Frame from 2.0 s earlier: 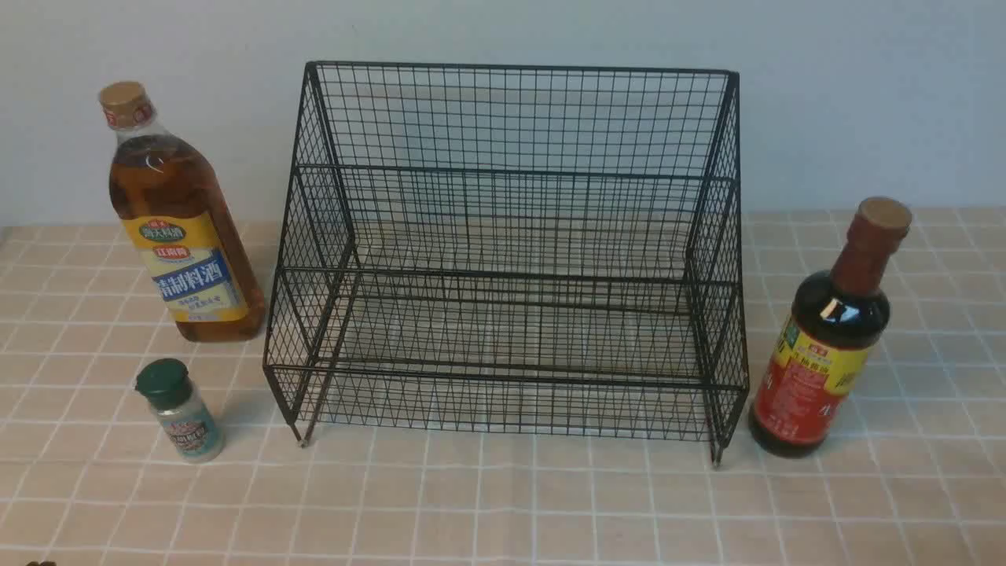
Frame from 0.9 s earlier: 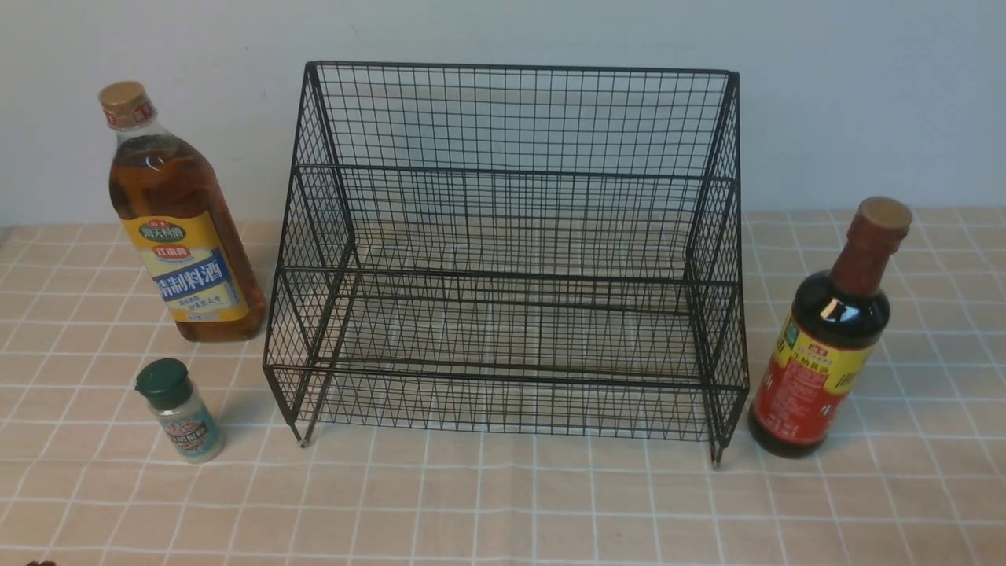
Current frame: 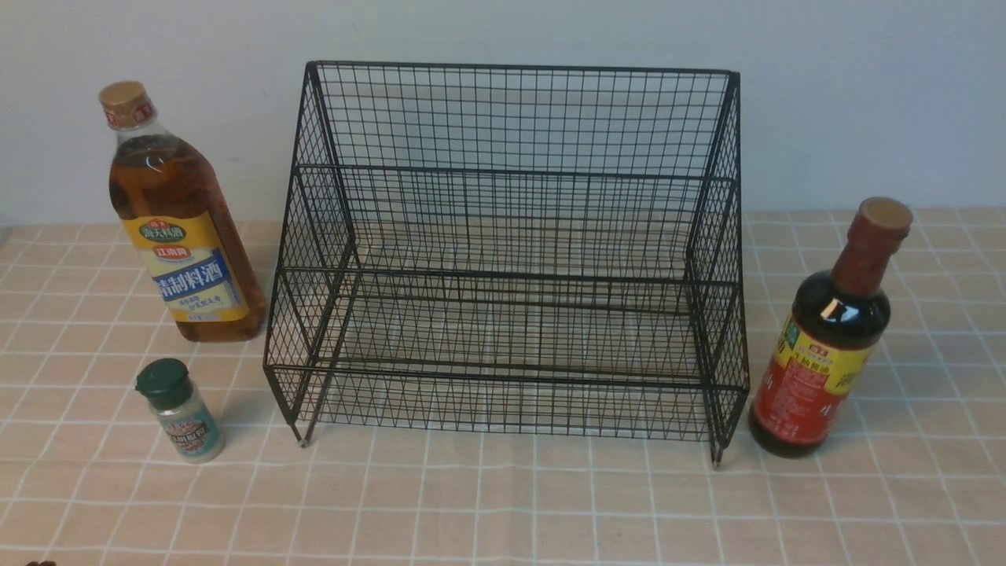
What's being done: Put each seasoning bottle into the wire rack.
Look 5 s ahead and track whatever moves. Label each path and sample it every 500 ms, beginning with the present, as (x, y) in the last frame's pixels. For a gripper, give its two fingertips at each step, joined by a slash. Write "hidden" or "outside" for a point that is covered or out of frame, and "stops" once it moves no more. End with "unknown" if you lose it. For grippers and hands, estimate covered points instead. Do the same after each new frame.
dark soy sauce bottle: (824, 338) (824, 338) (824, 338) (825, 338) (839, 282) (868, 141) (793, 114) (688, 131) (680, 139) (675, 173) (672, 235)
right gripper: outside outside (861, 237)/(833, 164) (823, 283)/(803, 226) (822, 294)/(816, 241) outside outside (658, 28)/(679, 0) (633, 42)/(649, 1) (626, 97)/(628, 38) (624, 178)/(632, 135)

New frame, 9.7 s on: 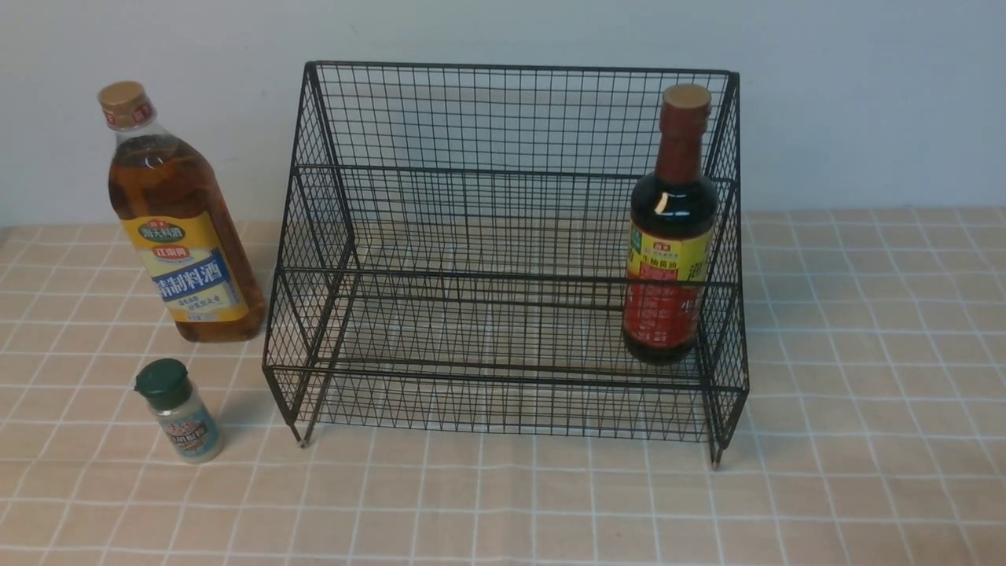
small green-capped shaker: (181, 410) (181, 410) (181, 410) (181, 410) (181, 410) (178, 412) (140, 387) (228, 367) (336, 348) (353, 350) (355, 355)
left gripper: outside (69, 459)/(47, 447) (106, 429)/(68, 413) (162, 383)/(100, 362) (205, 379)/(120, 363) (194, 386)/(142, 376) (158, 355)/(106, 347) (248, 338)/(196, 331) (359, 324)/(306, 316) outside outside

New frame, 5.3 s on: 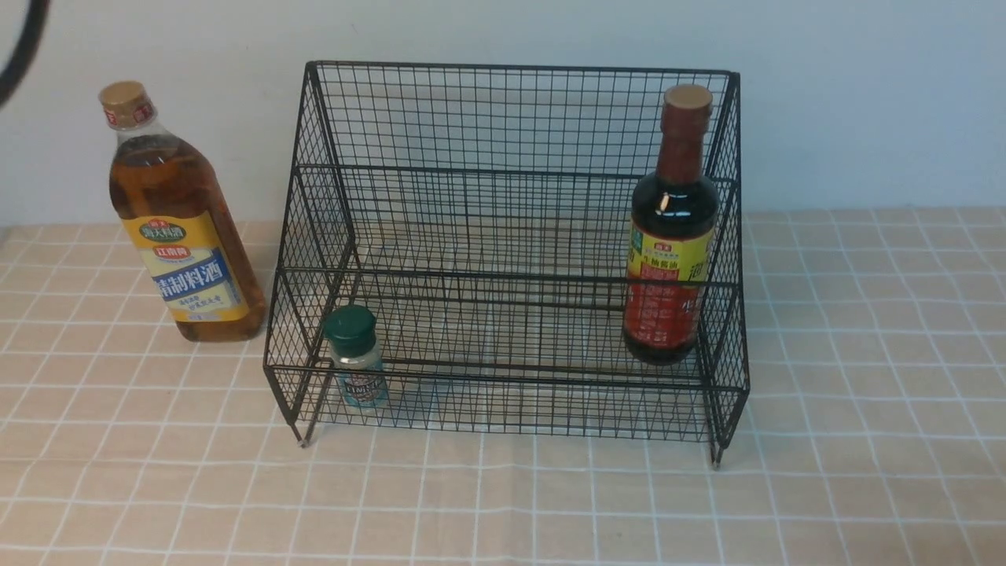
amber cooking wine bottle: (179, 225) (179, 225) (179, 225) (179, 225) (179, 225) (179, 225) (179, 225) (176, 226) (182, 187) (198, 114) (223, 58)
left gripper: outside (187, 52)/(137, 11) (219, 109)/(158, 39) (200, 118)/(151, 28) (119, 105)/(59, 22) (142, 102)/(80, 25) (174, 121)/(142, 68) (193, 140)/(152, 97) outside outside outside

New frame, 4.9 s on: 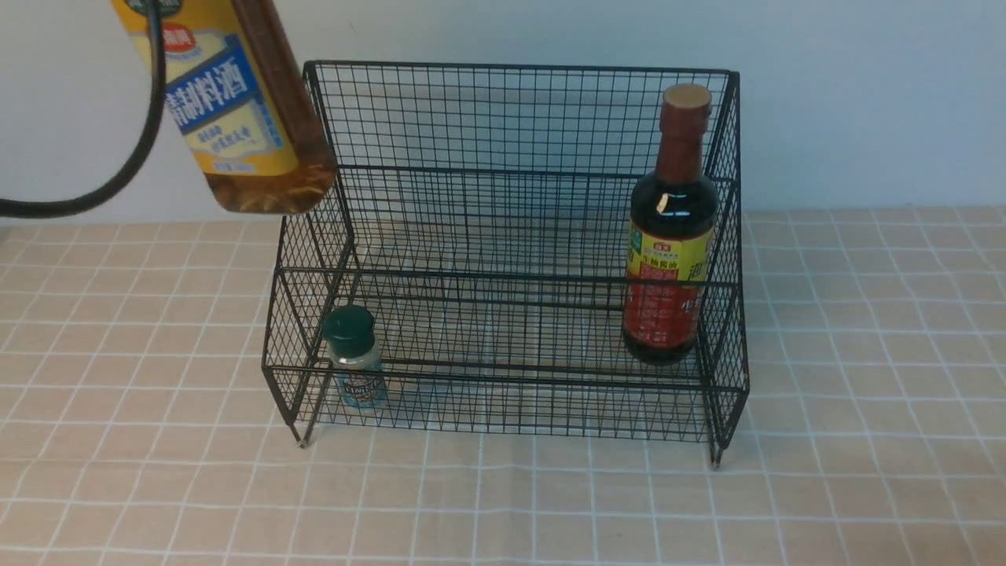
amber cooking wine bottle: (211, 50) (302, 110) (322, 145) (335, 176) (343, 195) (364, 204) (386, 213) (407, 222) stops
left gripper: outside outside (317, 2)/(277, 0) (343, 25)/(296, 3) (354, 53)/(303, 20) (329, 36)/(275, 14) (303, 18)/(246, 7) (278, 0)/(217, 0) (68, 264)/(109, 202) (69, 424)/(44, 382) outside

